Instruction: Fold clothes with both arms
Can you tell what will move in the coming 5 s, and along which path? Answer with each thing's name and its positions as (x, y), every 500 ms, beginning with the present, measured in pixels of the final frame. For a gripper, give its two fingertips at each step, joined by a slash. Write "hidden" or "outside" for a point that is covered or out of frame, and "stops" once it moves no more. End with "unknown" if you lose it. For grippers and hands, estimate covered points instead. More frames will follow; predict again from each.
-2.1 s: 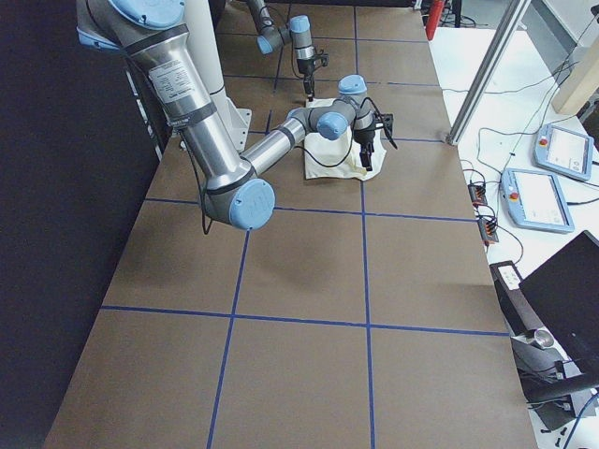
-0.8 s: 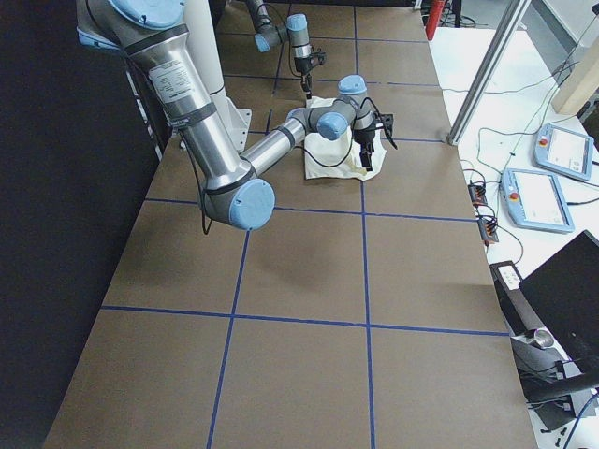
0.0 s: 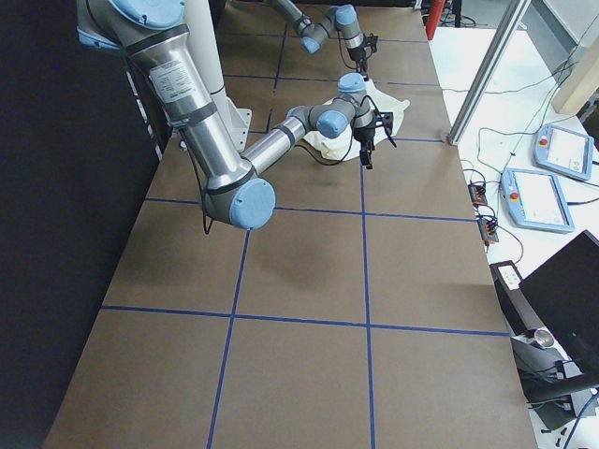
cream shirt: (356, 122) (367, 120) (377, 119) (377, 119) (377, 119) (377, 119) (377, 119) (373, 122) (368, 126) (360, 131) (350, 137)
robot's left gripper: (367, 81)/(367, 82) (403, 87)/(403, 87) (407, 73)/(406, 79) (399, 62)/(396, 72) stops
robot's right gripper: (372, 151)/(370, 168) (371, 144)/(368, 162) (361, 135)/(358, 152) (357, 130)/(352, 144) (350, 137)/(347, 147) (347, 139)/(344, 149) (345, 140)/(342, 148) (343, 144)/(343, 144) (339, 145)/(339, 145) (312, 150)/(312, 151) (306, 144)/(305, 151)

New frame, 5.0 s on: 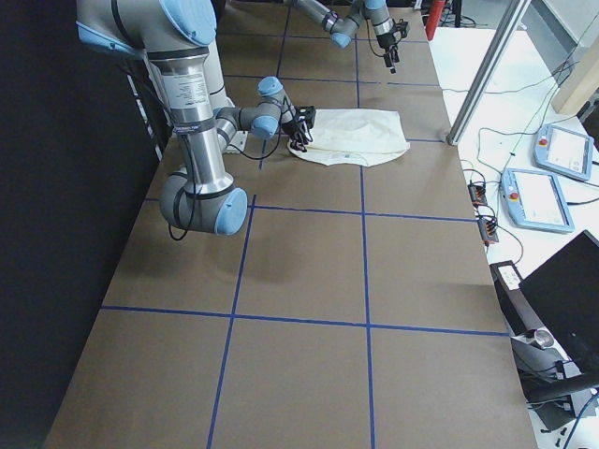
robot's right gripper: (306, 144)/(305, 151) (302, 131)/(307, 145) (296, 125)/(304, 137) (289, 129)/(298, 140) (294, 134)/(296, 138) (295, 133)/(297, 136) (294, 126)/(299, 133) stops

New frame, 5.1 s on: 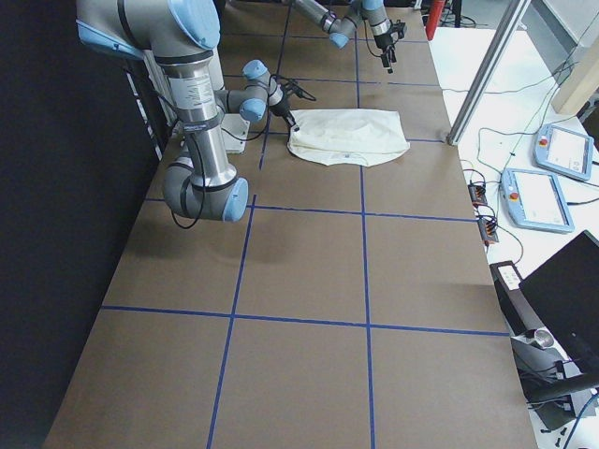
robot's right gripper: (298, 130)/(298, 131) (294, 149)/(294, 149) (292, 150)/(292, 153) (301, 132)/(300, 147) (322, 132)/(322, 146) (338, 134)/(338, 147) (343, 139)/(344, 149) (344, 142)/(344, 144) (344, 145)/(344, 145) (343, 158)/(343, 158) (342, 148)/(342, 160)

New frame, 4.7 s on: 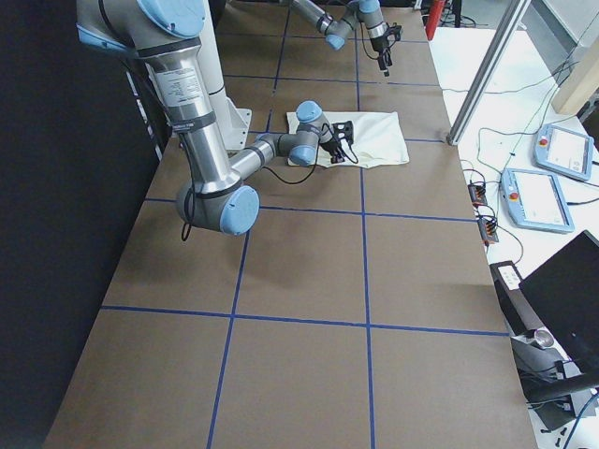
robot's left gripper: (390, 67)/(387, 77) (389, 68)/(386, 77) (358, 84)/(358, 89) (317, 103)/(321, 106) (302, 112)/(306, 114) (298, 113)/(302, 114) (292, 114)/(296, 116) stops
robot's right gripper: (343, 157)/(343, 161) (340, 139)/(340, 155) (332, 138)/(327, 159) (326, 141)/(320, 163) (326, 141)/(320, 163) (326, 141)/(320, 163) (326, 141)/(320, 163) (327, 140)/(320, 162) (325, 141)/(318, 162) (324, 137)/(316, 154) (311, 134)/(300, 148)

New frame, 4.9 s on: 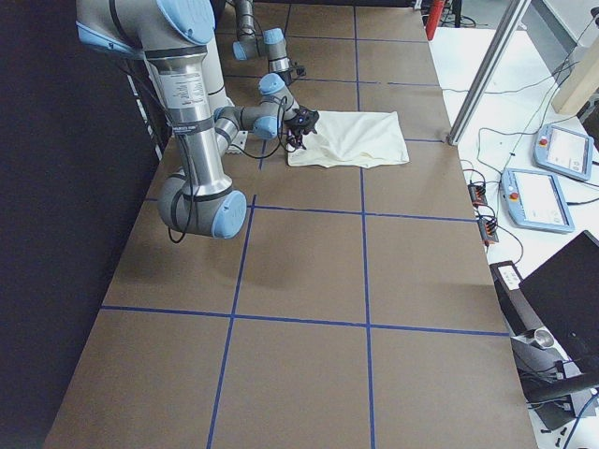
cream shirt: (347, 139) (347, 139) (347, 139) (347, 139) (347, 139) (347, 139) (347, 139) (348, 139) (344, 138) (327, 136) (310, 134)
robot's left gripper: (291, 116)/(291, 116) (293, 115)/(293, 115) (294, 115)/(294, 115) (294, 114)/(294, 115) (294, 114)/(294, 114) (294, 114)/(294, 114) (294, 114)/(294, 114) (294, 114)/(294, 114) (293, 113)/(293, 113) (287, 100)/(287, 100) (267, 80)/(268, 80)
robot's right gripper: (316, 134)/(306, 149) (298, 138)/(287, 150) (290, 144)/(278, 156) (295, 145)/(284, 157) (299, 145)/(287, 157) (300, 147)/(290, 158) (300, 151)/(293, 157) (298, 152)/(295, 155) (298, 150)/(298, 150) (293, 129)/(292, 130) (270, 114)/(270, 115)

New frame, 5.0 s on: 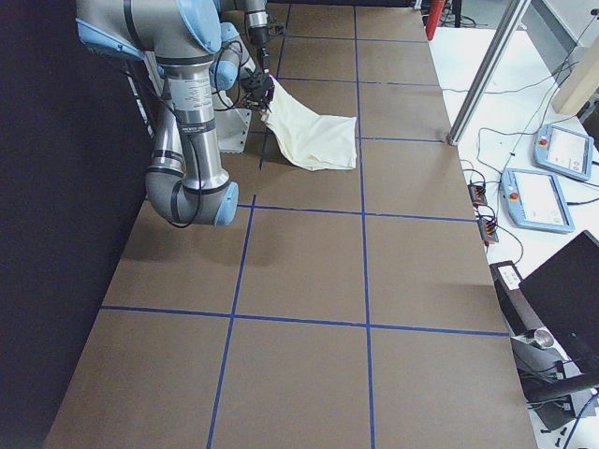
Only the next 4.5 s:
cream shirt: (310, 134) (314, 137) (317, 140) (319, 142) (322, 142) (326, 142) (331, 142) stops
robot's left gripper: (268, 80)/(268, 80) (272, 79)/(272, 79) (298, 87)/(298, 87) (320, 95)/(320, 95) (334, 105)/(334, 105) (340, 107)/(340, 108) (344, 115)/(345, 115) (345, 110)/(346, 114) (346, 89)/(346, 97) (346, 87)/(346, 96)
robot's right gripper: (270, 114)/(270, 115) (281, 118)/(281, 118) (304, 122)/(303, 122) (320, 137)/(320, 138) (328, 145)/(327, 145) (340, 149)/(340, 150) (344, 151)/(343, 152) (351, 143)/(341, 152) (342, 130)/(332, 145) (327, 136)/(322, 149)

